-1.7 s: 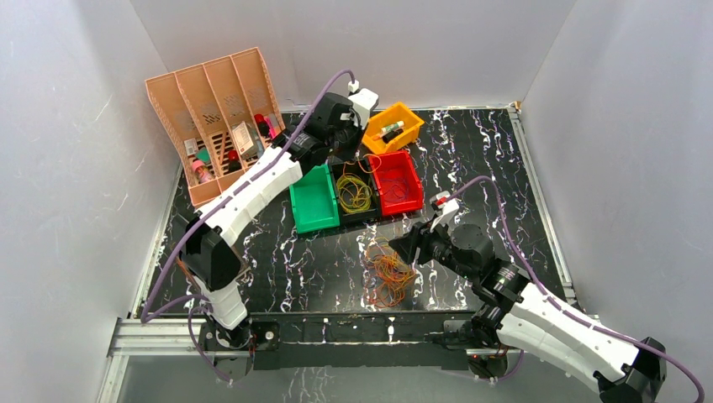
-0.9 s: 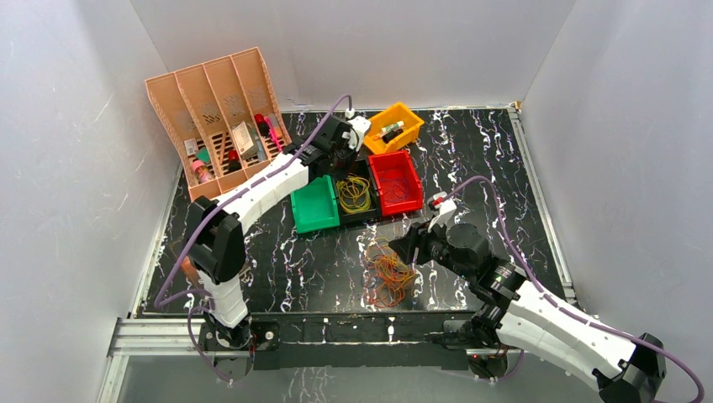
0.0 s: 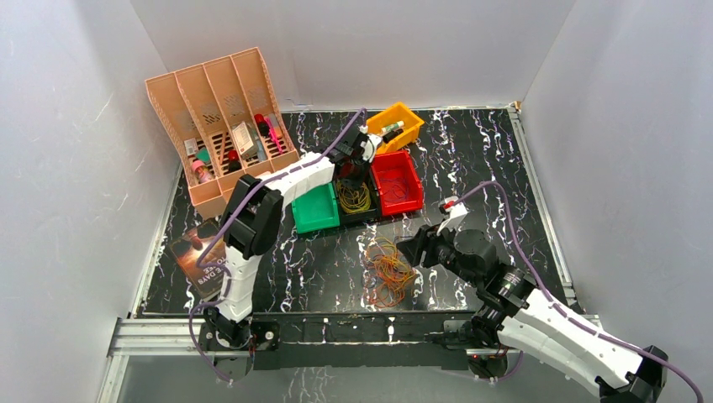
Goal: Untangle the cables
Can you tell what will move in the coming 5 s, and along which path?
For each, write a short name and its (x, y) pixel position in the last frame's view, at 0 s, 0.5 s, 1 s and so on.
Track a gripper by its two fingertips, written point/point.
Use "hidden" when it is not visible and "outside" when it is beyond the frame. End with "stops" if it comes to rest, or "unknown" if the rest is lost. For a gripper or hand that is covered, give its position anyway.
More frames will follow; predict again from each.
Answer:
orange cable: (389, 271) (389, 271) (389, 271) (389, 271) (389, 271) (389, 271) (388, 269) (386, 266) (383, 260) (381, 253) (381, 226)
robot's left gripper: (358, 187)/(359, 187) (354, 175)/(365, 180) (348, 167)/(361, 174) (341, 200)/(355, 209) (359, 246)/(371, 255) (367, 255)/(375, 261) (374, 256)/(375, 257) (376, 241)/(377, 241) (377, 236)/(378, 237) (385, 230)/(386, 231) (393, 189)/(394, 190)
robot's right gripper: (398, 243)/(412, 239) (398, 244)/(412, 240) (399, 243)/(414, 239) (396, 247)/(412, 242) (397, 247)/(413, 243) (398, 248)/(414, 245) (398, 249)/(414, 246) (390, 248)/(406, 244) (379, 235)/(395, 232) (374, 230)/(391, 228) (368, 238)/(382, 234)

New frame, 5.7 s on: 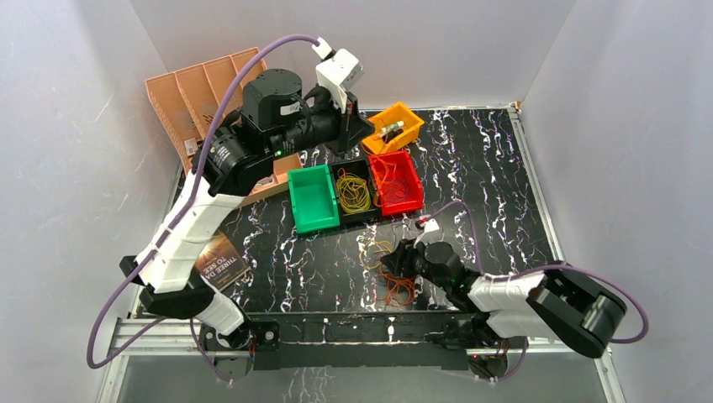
orange cable: (381, 170) (365, 166) (357, 187) (357, 199) (357, 201) (347, 196) (331, 184) (323, 180) (317, 177) (311, 186) (312, 195)
robot's left gripper: (375, 126)/(376, 128) (352, 104)/(354, 105) (355, 165)/(357, 167) (350, 177)/(352, 178) (349, 176)/(351, 176) (347, 175)/(349, 176) (315, 160)/(317, 160) (304, 146)/(306, 146) (299, 148)/(301, 148) (300, 172)/(301, 173) (307, 180)/(308, 181)
robot's right gripper: (381, 257)/(392, 254) (392, 262)/(405, 258) (394, 254)/(409, 249) (394, 248)/(411, 243) stops

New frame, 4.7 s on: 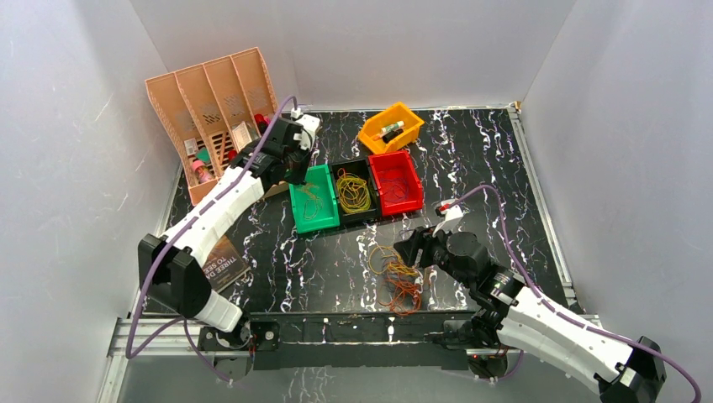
robot's left gripper: (300, 174)/(301, 174) (308, 181)/(309, 182) (308, 191)/(314, 193) (302, 183)/(318, 188) (299, 171)/(317, 177) (308, 184)/(328, 190) (337, 216)/(353, 223) (374, 237)/(385, 248) (385, 241)/(393, 252) (391, 248)/(392, 249) (392, 234)/(392, 235)
robot's right gripper: (395, 244)/(412, 239) (395, 244)/(412, 239) (395, 243)/(412, 238) (395, 243)/(412, 238) (396, 245)/(414, 241) (399, 252)/(417, 249) (403, 259)/(423, 259) (407, 253)/(424, 255) (407, 252)/(425, 254) (406, 253)/(424, 255) (403, 242)/(421, 243)

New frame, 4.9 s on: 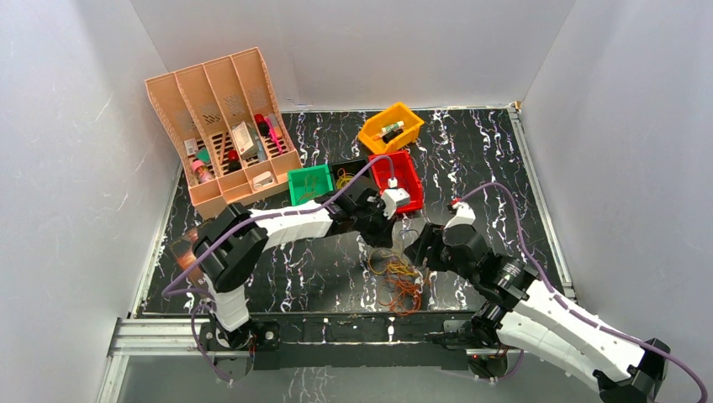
yellow cable: (390, 263) (391, 257) (390, 246) (389, 229) (384, 193) (369, 167) (357, 159) (357, 167) (357, 175) (354, 169) (353, 166)
robot's left gripper: (392, 245)/(393, 246) (390, 226)/(391, 227) (389, 210)/(390, 211) (390, 193)/(391, 195) (379, 144)/(381, 145) (361, 114)/(363, 116) (347, 93)/(350, 94) (346, 96)/(348, 97) (354, 105)/(356, 106) (352, 104)/(354, 105) (345, 102)/(347, 103)
robot's right gripper: (406, 250)/(424, 252) (395, 231)/(412, 231) (380, 229)/(396, 227) (366, 236)/(380, 231) (371, 248)/(382, 245) (387, 256)/(395, 255) (399, 263)/(406, 263) (398, 255)/(411, 254) (397, 244)/(413, 242) stops

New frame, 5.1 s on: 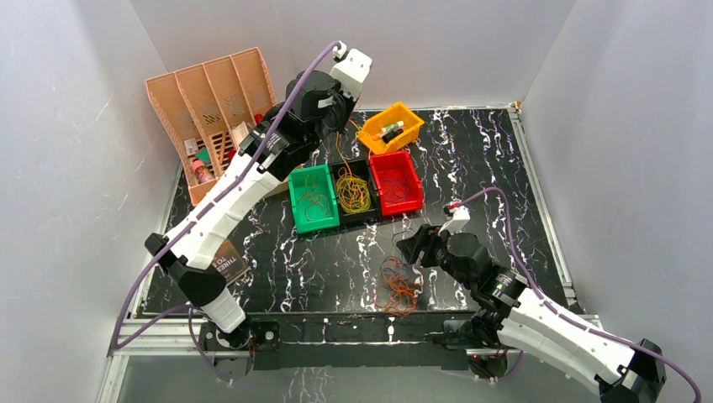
yellow cable: (353, 166) (351, 172) (352, 180) (352, 187) (354, 190) (356, 191) stops
robot's left gripper: (344, 100)/(346, 101) (342, 113)/(344, 114) (348, 139)/(349, 140) (352, 156)/(353, 157) (368, 170)/(369, 171) (371, 168)/(372, 169) (349, 183)/(350, 184) (352, 193)/(353, 194) (352, 186)/(359, 189) (348, 174)/(363, 182) (343, 170)/(362, 182)

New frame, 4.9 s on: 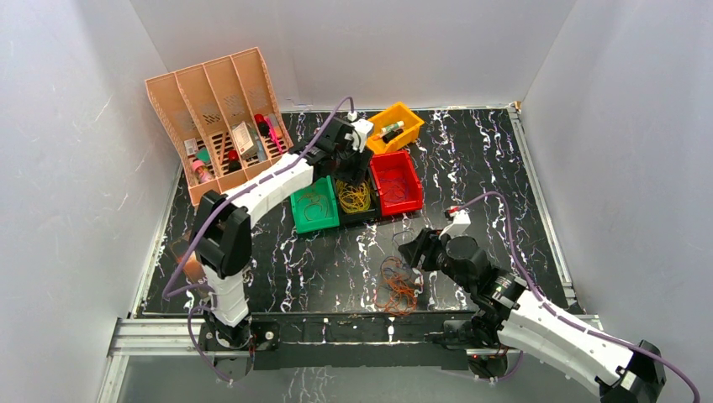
robot's left gripper: (346, 172)/(362, 180) (342, 177)/(361, 194) (337, 182)/(354, 203) (340, 183)/(355, 204) (344, 183)/(356, 201) (345, 180)/(356, 196) (346, 174)/(360, 194) (348, 186)/(360, 206) (347, 199)/(356, 214) (351, 191)/(358, 202) (349, 185)/(356, 197)

